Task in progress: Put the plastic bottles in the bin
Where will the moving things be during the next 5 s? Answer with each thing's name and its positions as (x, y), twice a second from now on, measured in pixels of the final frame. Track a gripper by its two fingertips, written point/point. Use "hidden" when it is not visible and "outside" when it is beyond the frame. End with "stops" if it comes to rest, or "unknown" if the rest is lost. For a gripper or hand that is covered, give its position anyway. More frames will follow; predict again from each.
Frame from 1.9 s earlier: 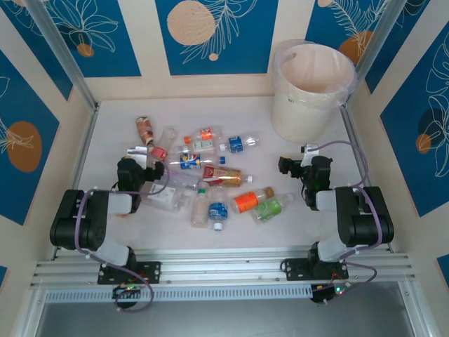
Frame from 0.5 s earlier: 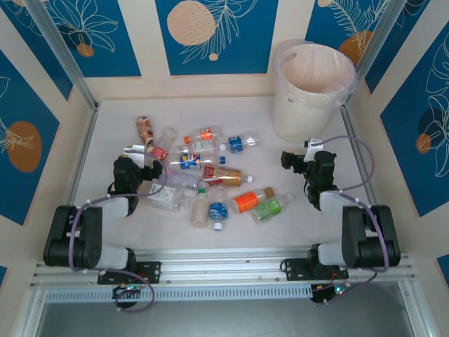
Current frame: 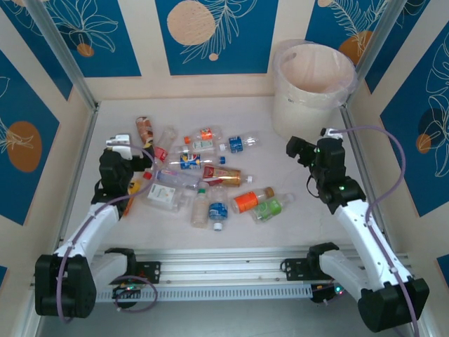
robot's left gripper: (121, 146)/(147, 145) (125, 144)/(151, 141) (129, 143)/(153, 140) (161, 115)/(185, 113) (218, 76)/(241, 72) (222, 89)/(244, 86) (218, 98)/(241, 97) (215, 104)/(238, 103) (213, 103)/(237, 103) stops
robot's right gripper: (296, 140)/(321, 150) (330, 111)/(353, 130) (332, 94)/(352, 110) (326, 98)/(342, 111) (326, 94)/(342, 108) (311, 97)/(326, 111) (314, 92)/(329, 108) (317, 90)/(332, 109) (322, 89)/(333, 107) (325, 92)/(330, 102) (327, 96)/(329, 101)

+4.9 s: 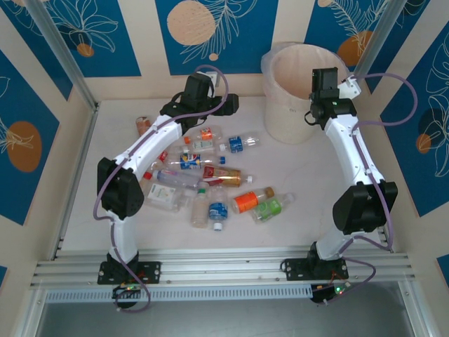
white bin with plastic liner: (302, 93) (302, 95) (302, 95) (302, 95) (302, 95) (292, 95) (282, 97) (283, 103) (281, 122) (280, 128) (280, 128)
clear bottle with dark blue label: (240, 143) (240, 143) (240, 143) (240, 143) (240, 143) (239, 144) (236, 146) (236, 148) (235, 150) stops
robot's left gripper: (211, 101)/(235, 101) (211, 101)/(235, 101) (210, 102)/(234, 103) (210, 104)/(234, 105) (208, 106)/(232, 108) (205, 107)/(229, 109) (203, 106)/(228, 108) (208, 99)/(232, 101) (210, 101)/(234, 104) (197, 109)/(221, 110) (160, 131)/(185, 126)
robot's right gripper: (326, 96)/(329, 102) (325, 104)/(326, 106) (320, 95)/(329, 108) (319, 91)/(331, 109) (307, 89)/(320, 108) (307, 92)/(315, 107) (316, 110)/(317, 111) (317, 118)/(317, 118) (317, 133)/(318, 134) (313, 125)/(328, 141) (316, 125)/(339, 148)

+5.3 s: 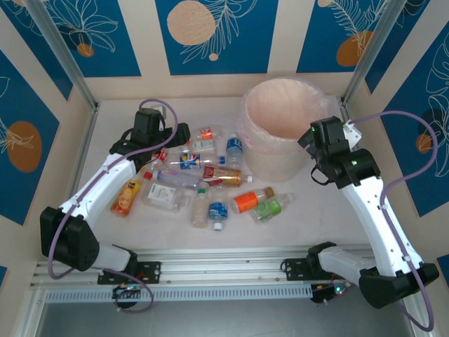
green label bottle: (272, 208) (272, 208) (272, 208) (272, 208) (272, 208) (274, 210) (277, 212) (286, 210) (302, 188) (312, 133) hidden
robot's left gripper: (160, 135)/(185, 130) (160, 135)/(184, 130) (159, 135)/(183, 131) (154, 152)/(178, 146) stops
robot's right gripper: (312, 138)/(335, 159) (309, 133)/(331, 154) (312, 139)/(330, 157) (279, 198)/(301, 213) (263, 199)/(284, 215) (265, 203)/(281, 215) (268, 207)/(283, 219) (273, 207)/(285, 214) (301, 195)/(313, 203) (301, 127)/(316, 133) (265, 77)/(280, 79)

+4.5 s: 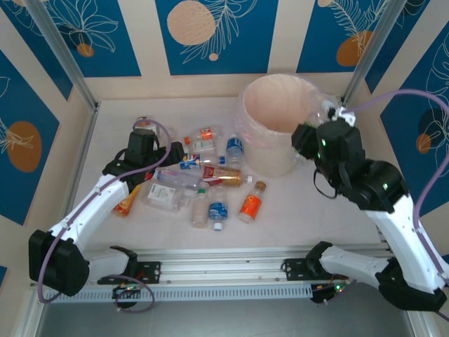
robot's left gripper: (154, 154)/(178, 149) (156, 153)/(180, 149) (157, 153)/(180, 149) (156, 154)/(180, 149) (151, 153)/(176, 148) (147, 152)/(172, 147) (144, 153)/(169, 147) stops
robot's right gripper: (301, 129)/(316, 135) (265, 77)/(280, 79) (267, 93)/(280, 94) (270, 105)/(289, 108) (264, 88)/(288, 91) (247, 140)/(272, 139) (255, 199)/(278, 202) (246, 202)/(269, 208) (245, 205)/(264, 211) (250, 209)/(264, 213) (249, 216)/(264, 216)

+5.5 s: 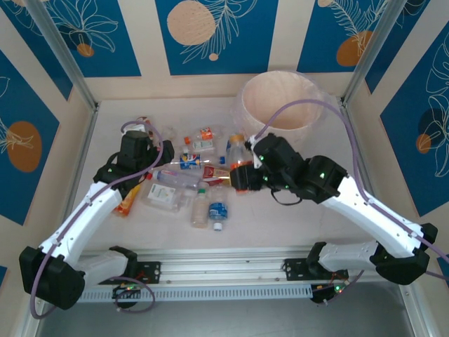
orange label bottle: (241, 164) (266, 84) (270, 79) (282, 95) hidden hidden hidden hidden hidden hidden hidden
robot's right gripper: (234, 176)/(248, 173) (256, 96)/(272, 98) (262, 85)/(277, 87) (274, 103)/(289, 105) (274, 114)/(288, 115) (274, 124)/(287, 124) (270, 126)/(291, 126) (269, 107)/(296, 108) (261, 91)/(291, 91) (222, 152)/(251, 146) (217, 199)/(242, 197)

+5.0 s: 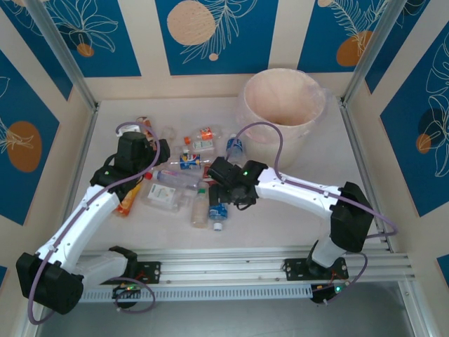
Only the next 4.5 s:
water bottle with light blue label: (218, 207) (220, 207) (226, 208) (231, 209) (229, 199) (232, 164) (250, 119) (265, 85) (273, 99) (282, 113)
robot's right gripper: (217, 199)/(242, 197) (214, 200)/(234, 200) (216, 204)/(235, 204) (222, 206)/(238, 206) (219, 206)/(234, 204) (217, 151)/(233, 148) (241, 83)/(258, 83) (265, 72)/(281, 74) (271, 92)/(286, 93) (278, 108)/(292, 109)

